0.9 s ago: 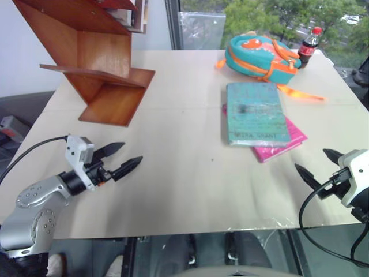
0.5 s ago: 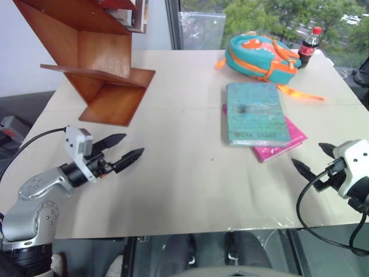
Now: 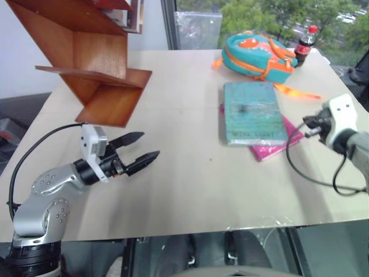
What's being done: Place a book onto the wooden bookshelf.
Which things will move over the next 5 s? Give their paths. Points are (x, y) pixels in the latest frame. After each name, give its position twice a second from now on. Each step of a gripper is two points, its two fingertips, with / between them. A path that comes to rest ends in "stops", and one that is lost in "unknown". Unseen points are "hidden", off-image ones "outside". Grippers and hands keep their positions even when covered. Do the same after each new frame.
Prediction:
teal hardcover book: (253, 113) (246, 114) (243, 113) (241, 113) (246, 114) (247, 113) (255, 124) (259, 127) (254, 103) (249, 72) (243, 40)
left gripper: (145, 133)/(160, 152) (148, 136)/(164, 155) (159, 132)/(173, 141) (181, 124)/(191, 125) (214, 121)/(222, 118) (222, 122)/(229, 118) (232, 134)/(237, 129) (235, 135)/(242, 130) (226, 118)/(232, 115) (213, 96)/(220, 98) (201, 74)/(208, 80)
right gripper: (299, 132)/(303, 119) (273, 113)/(271, 104) (283, 137)/(294, 121) (274, 160)/(297, 138) (259, 156)/(288, 136) (254, 149)/(284, 129) (258, 148)/(288, 128) (260, 150)/(289, 129) (261, 149)/(289, 128) (262, 148)/(289, 126) (264, 147)/(289, 124)

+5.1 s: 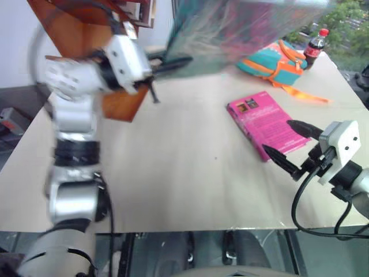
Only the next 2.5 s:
teal hardcover book: (236, 23) (107, 47) (90, 58) (88, 55) (103, 55) (90, 56)
left gripper: (184, 51)/(193, 59) (95, 45)/(94, 54) (77, 48)/(75, 63) (16, 55)/(42, 84) (137, 102)/(146, 102) (141, 59)/(145, 55)
right gripper: (262, 144)/(287, 121) (242, 134)/(263, 108) (228, 129)/(247, 102) (228, 130)/(245, 103) (236, 132)/(254, 104) (242, 128)/(265, 102)

